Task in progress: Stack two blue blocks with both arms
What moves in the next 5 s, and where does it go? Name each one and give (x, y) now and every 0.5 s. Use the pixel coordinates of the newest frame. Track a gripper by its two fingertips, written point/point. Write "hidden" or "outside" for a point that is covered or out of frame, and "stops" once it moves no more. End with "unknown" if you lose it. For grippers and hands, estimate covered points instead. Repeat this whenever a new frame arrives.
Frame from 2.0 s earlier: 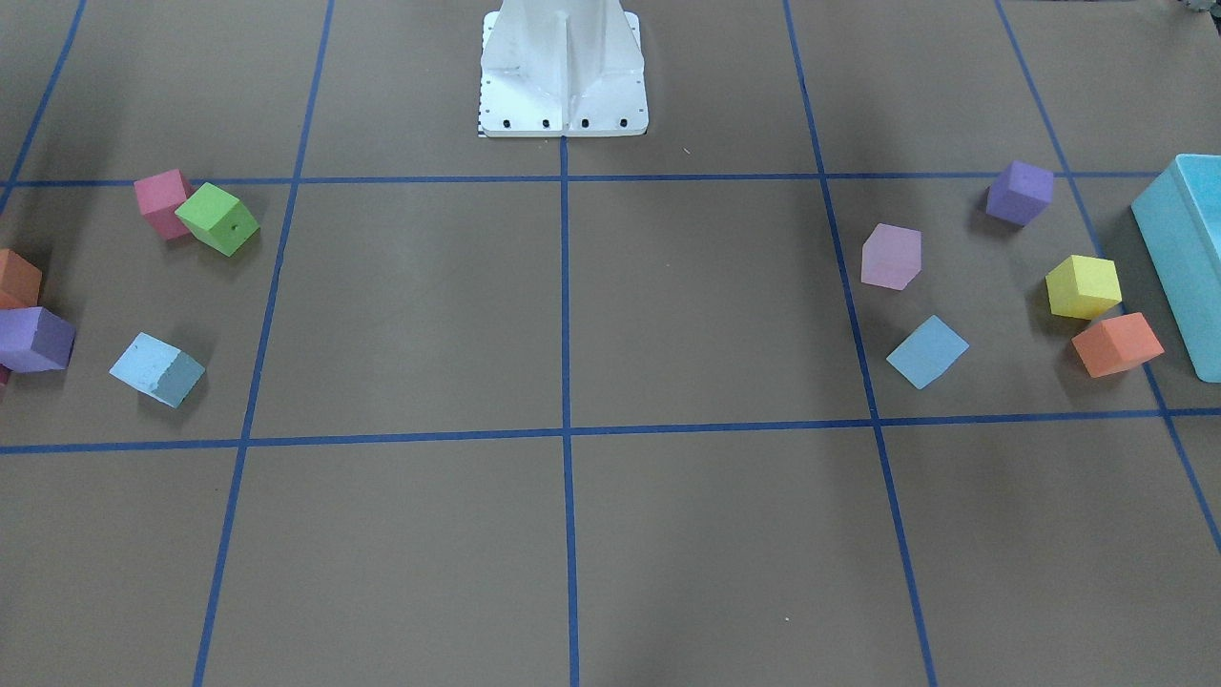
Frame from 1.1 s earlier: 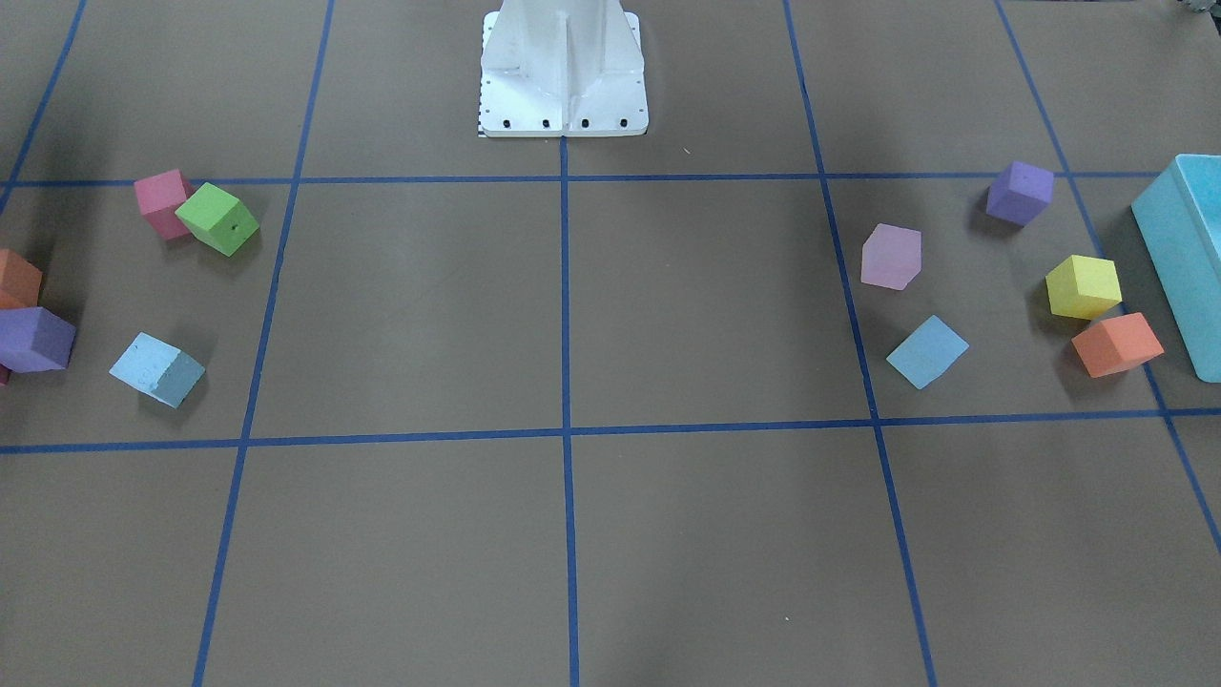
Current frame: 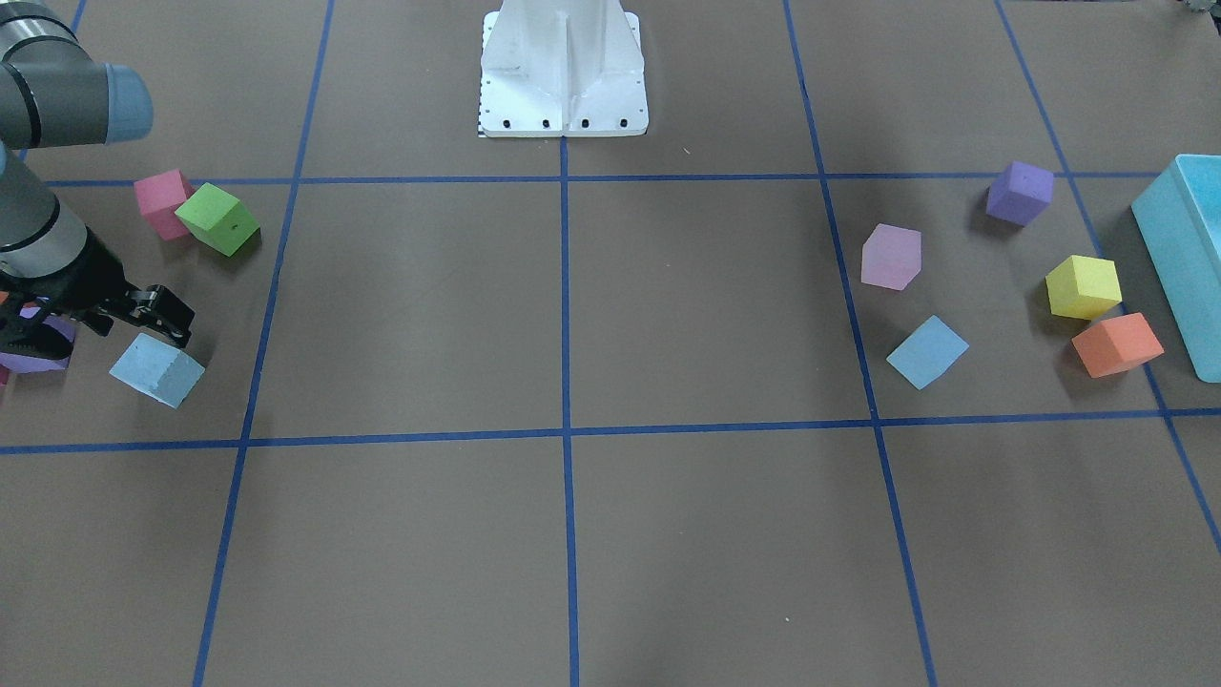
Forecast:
light blue block: (156, 370) (156, 370) (156, 370) (155, 372) (249, 372) (440, 325) (515, 303) (541, 295) (561, 291) stops
robot's right gripper: (187, 346)/(114, 335) (189, 358)/(116, 348) (184, 378)/(112, 369) (181, 381)/(133, 376) (274, 376)/(226, 379) (462, 331)/(417, 335) (584, 298)/(543, 300) (585, 296)/(545, 299) (580, 299)/(540, 303) (582, 301)/(541, 305) (608, 291)/(540, 297)

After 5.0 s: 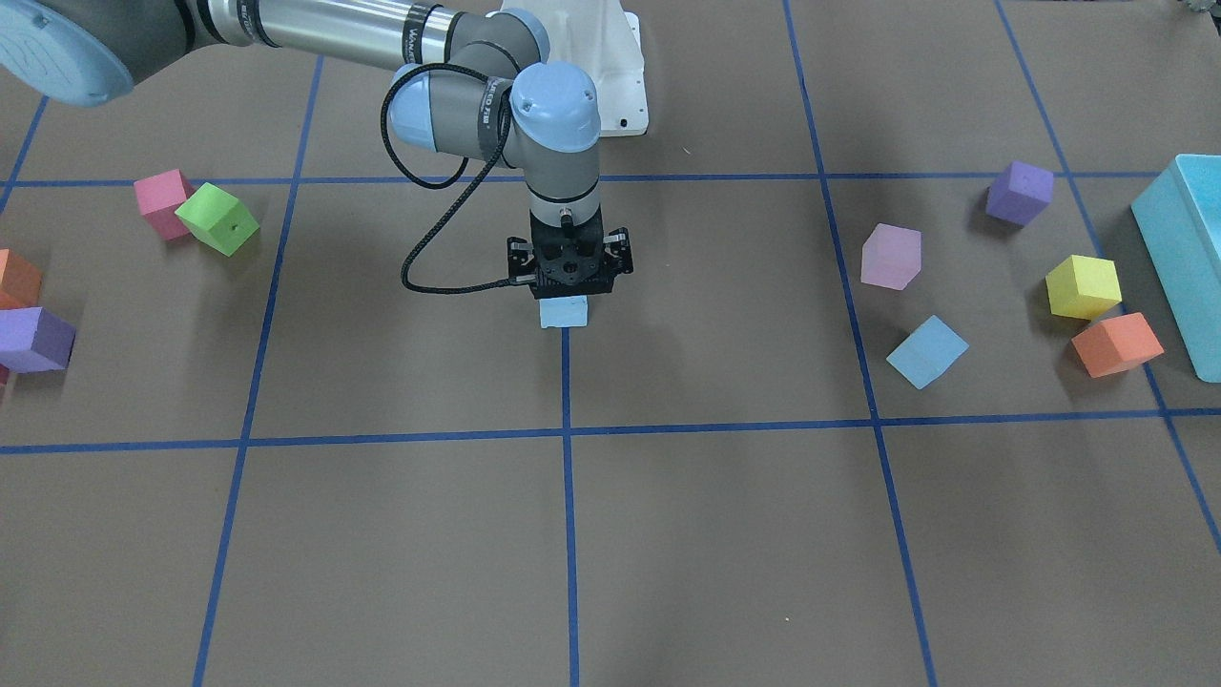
light blue block: (927, 351) (927, 351) (927, 351) (927, 351) (927, 351) (927, 351) (927, 351) (927, 351) (926, 352) (908, 353) (862, 349)
robot's left gripper: outside outside (1194, 307)/(1113, 280) (1076, 330)/(999, 310) (997, 349)/(924, 325) (984, 381)/(919, 342) (981, 384)/(920, 344) (967, 380)/(909, 340) (957, 384)/(904, 345) (936, 377)/(901, 351) (856, 366)/(817, 350)
robot's right gripper: (608, 291)/(541, 297) (527, 326)/(444, 331) (173, 360)/(70, 379) outside outside outside outside outside outside outside outside

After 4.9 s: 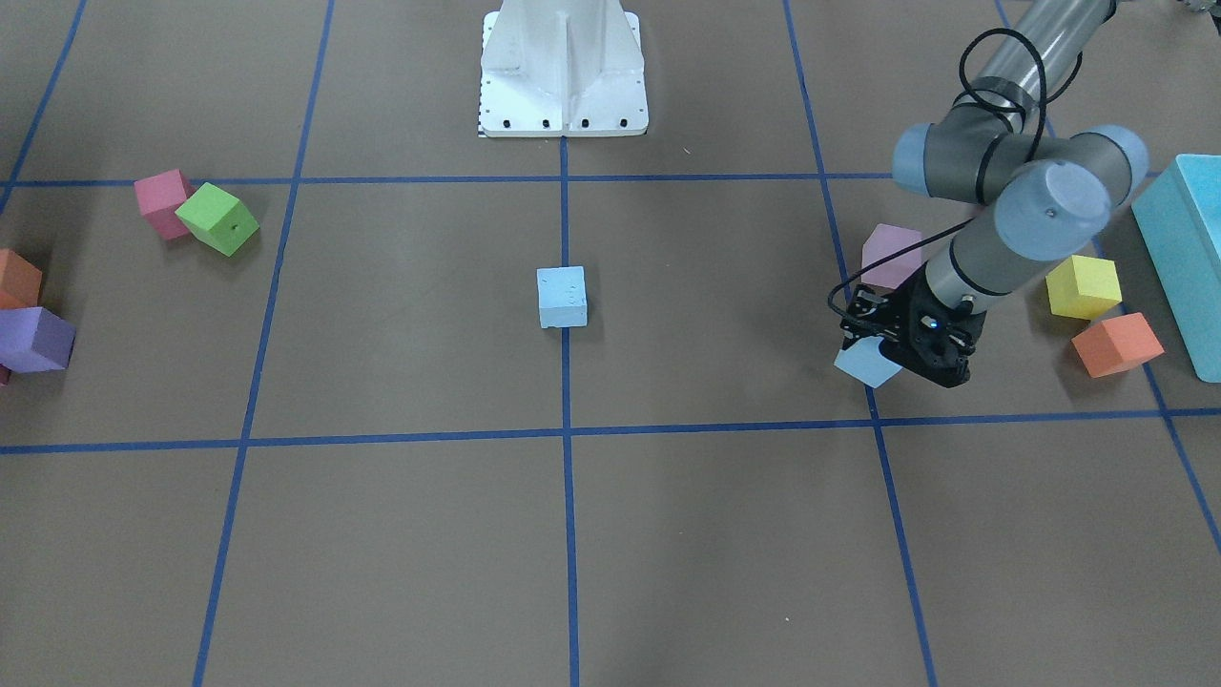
light blue block: (874, 353) (755, 317) (636, 280) (556, 256) (557, 259) (558, 261) (560, 267) stops
robot's left gripper: (869, 369)/(830, 352) (726, 321)/(685, 316) (613, 267)/(571, 270) (575, 263)/(534, 269) (582, 271)/(541, 275) (581, 277)/(541, 281) (580, 289)/(539, 293) (580, 285)/(540, 289) (583, 287)/(542, 291) (594, 281)/(527, 287) (628, 262)/(552, 262)

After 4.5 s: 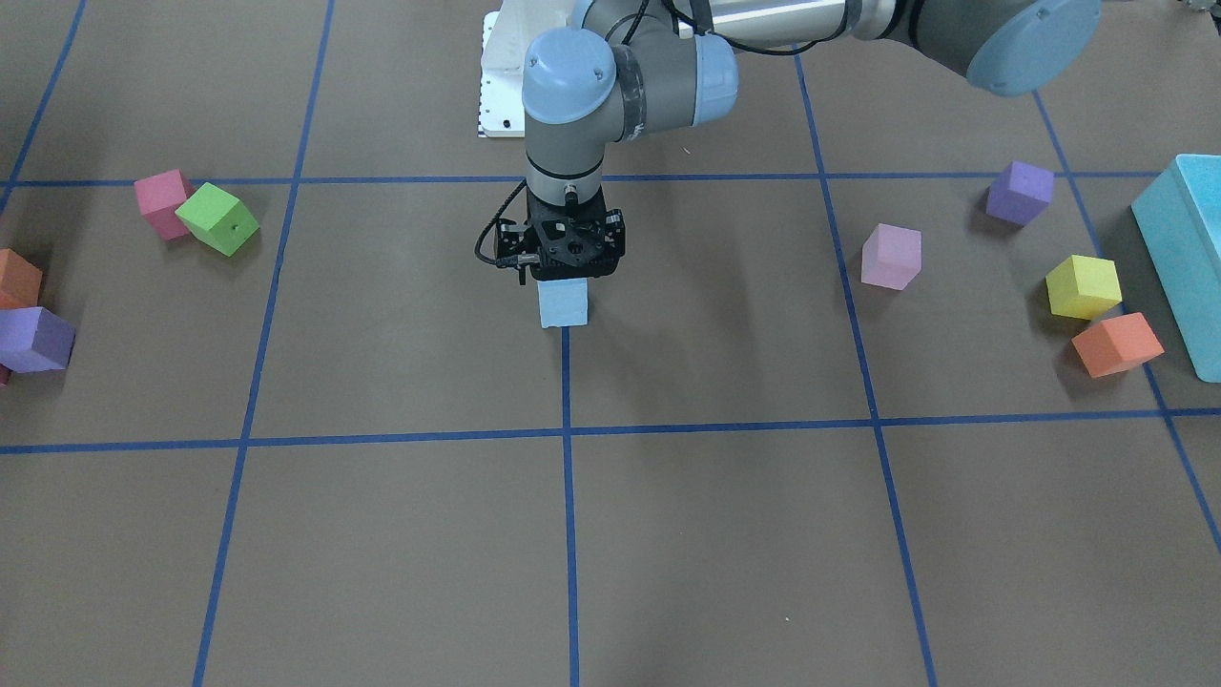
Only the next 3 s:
robot's left gripper: (594, 279)/(526, 285) (639, 263)/(563, 263) (892, 295)/(814, 279) (1187, 297)/(1104, 271) outside outside outside

